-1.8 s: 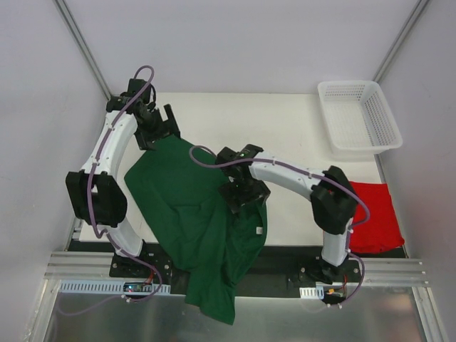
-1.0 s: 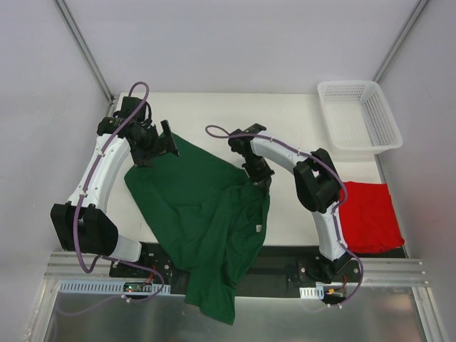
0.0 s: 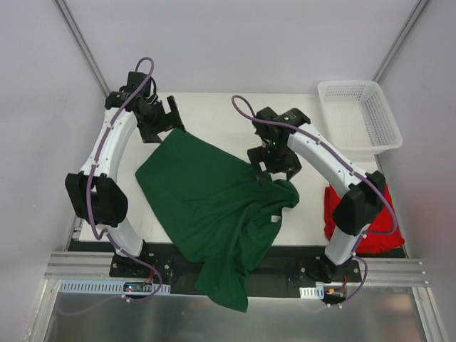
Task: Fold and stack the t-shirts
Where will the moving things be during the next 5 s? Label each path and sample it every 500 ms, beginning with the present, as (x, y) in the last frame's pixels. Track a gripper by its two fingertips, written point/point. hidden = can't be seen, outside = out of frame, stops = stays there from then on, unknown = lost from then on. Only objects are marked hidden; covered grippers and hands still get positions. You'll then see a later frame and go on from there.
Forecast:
robot's left gripper: (163, 141)/(185, 130) (168, 144)/(190, 134) (163, 158)/(186, 148) (161, 163)/(185, 154) (161, 164)/(185, 155) (162, 163)/(185, 154) (163, 167)/(186, 158) stops
robot's right gripper: (262, 186)/(287, 179) (252, 190)/(271, 184) (245, 167)/(263, 170) (246, 177)/(262, 178) (249, 159)/(250, 159) (254, 168)/(278, 166) (259, 153)/(279, 158) (266, 174)/(266, 175) (268, 144)/(269, 144) (253, 195)/(277, 195) (265, 191)/(288, 193)

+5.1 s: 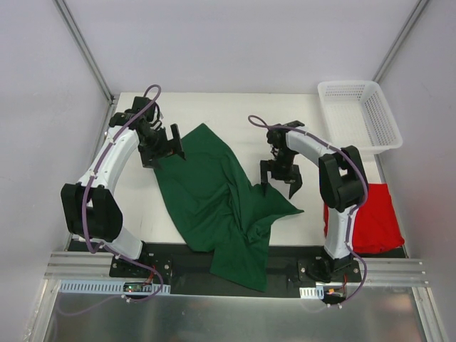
green t-shirt: (221, 204) (221, 204) (222, 199) (221, 198) (220, 199) (220, 199) (217, 198) (209, 187) (205, 187) (206, 187) (202, 192)
robot's left gripper: (162, 167)/(186, 158) (161, 168)/(185, 160) (160, 170)/(184, 161) (160, 171)/(184, 162) (168, 151)/(191, 142) (210, 153)/(227, 141) (193, 139)/(206, 124) (155, 137)/(167, 120) (132, 138)/(147, 120) (169, 149)/(182, 132) (170, 145)/(182, 128)
robot's right gripper: (265, 195)/(289, 197) (269, 204)/(284, 205) (273, 167)/(273, 167) (298, 158)/(304, 157) (273, 180)/(299, 181) (264, 189)/(290, 189) (264, 190)/(291, 190) (265, 211)/(291, 211) (258, 218)/(283, 214) (224, 216)/(246, 215) (217, 248)/(239, 245)

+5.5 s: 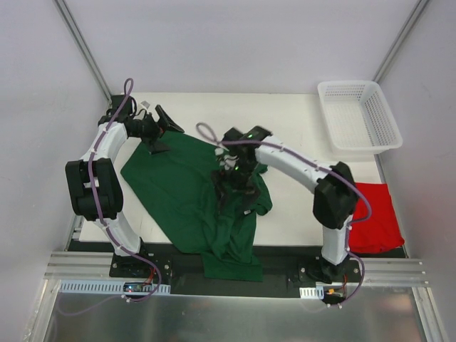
green t-shirt: (199, 197) (199, 196) (199, 195) (203, 193) (209, 189) (209, 189) (208, 189) (207, 190) (207, 190) (209, 190) (210, 192)
robot's left gripper: (172, 147)/(184, 130) (172, 156)/(184, 139) (173, 160)/(184, 143) (173, 161)/(185, 144) (174, 163)/(185, 146) (178, 165)/(191, 148) (173, 165)/(187, 148) (155, 161)/(174, 149) (131, 174)/(153, 165) (128, 178)/(150, 169) (115, 190)/(138, 180)
robot's right gripper: (220, 212)/(242, 211) (251, 180)/(274, 184) (257, 150)/(278, 157) (265, 159)/(265, 159) (243, 105)/(247, 105) (249, 140)/(274, 136) (238, 170)/(259, 167) (239, 178)/(260, 175) (248, 194)/(270, 190) (267, 203)/(289, 198) (278, 207)/(300, 200)

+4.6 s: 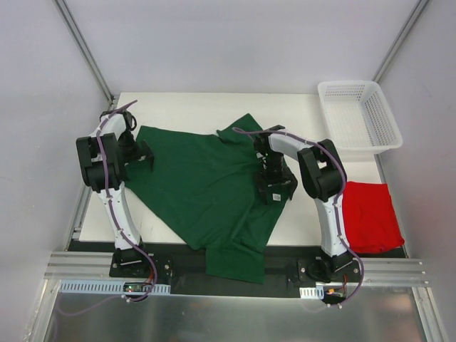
green t-shirt: (209, 190) (210, 192) (213, 194) (214, 195) (214, 195) (216, 194) (217, 192) (217, 192) (218, 192) (229, 185) (239, 179)
robot's left gripper: (128, 180)/(150, 171) (114, 186)/(137, 176) (145, 157)/(165, 145) (173, 152)/(183, 134) (181, 149)/(190, 131) (187, 156)/(196, 138) (192, 159)/(201, 142) (194, 156)/(204, 139) (194, 164)/(203, 147) stops
robot's right gripper: (268, 204)/(291, 199) (278, 201)/(301, 194) (258, 156)/(280, 154) (240, 145)/(259, 147) (226, 140)/(243, 146) (241, 129)/(255, 139) (255, 119)/(269, 130) (243, 171)/(262, 177) (248, 183)/(269, 187) (256, 167)/(276, 171) (279, 151)/(301, 153)

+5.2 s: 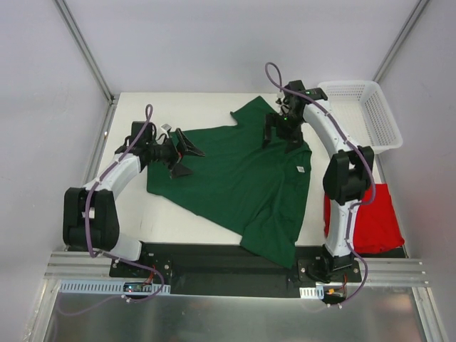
robot's left gripper: (193, 170)/(204, 153) (172, 194)/(191, 179) (177, 222)/(193, 206) (199, 206)/(208, 191) (196, 191)/(196, 190) (194, 189)/(212, 175) (186, 194)/(206, 181) (180, 226)/(192, 216) (188, 206)/(195, 197) (183, 199)/(186, 195) (186, 195)/(188, 191)
robot's right gripper: (262, 149)/(284, 153) (226, 188)/(245, 188) (211, 197)/(230, 193) (221, 204)/(240, 200) (224, 203)/(243, 199) (230, 214)/(249, 211) (229, 216)/(248, 213) (228, 218)/(246, 215) (229, 220)/(247, 218) (230, 222)/(248, 219) (230, 224)/(248, 221)

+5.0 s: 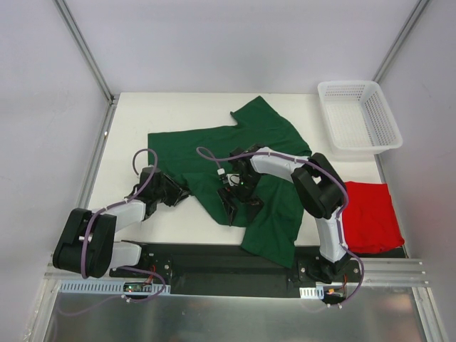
green t-shirt: (243, 176) (243, 176) (242, 176) (240, 178) (234, 182) (229, 186) (229, 186) (228, 186) (220, 184) (211, 179) (205, 176)
robot's left gripper: (186, 194)/(189, 190) (189, 192)/(189, 191) (184, 192)/(185, 192) (175, 211)/(176, 211) (160, 211)/(161, 210) (142, 239)/(164, 223) (162, 200)/(182, 184) (174, 163)/(191, 148) (164, 153)/(178, 137) (149, 131)/(159, 113) (171, 137)/(179, 116)
robot's right gripper: (230, 225)/(248, 222) (230, 225)/(248, 222) (230, 227)/(249, 224) (230, 227)/(248, 225) (229, 227)/(248, 225) (228, 229)/(247, 226) (229, 224)/(248, 220) (237, 205)/(258, 199) (239, 206)/(261, 202) (249, 216)/(271, 211) (244, 200)/(266, 196)

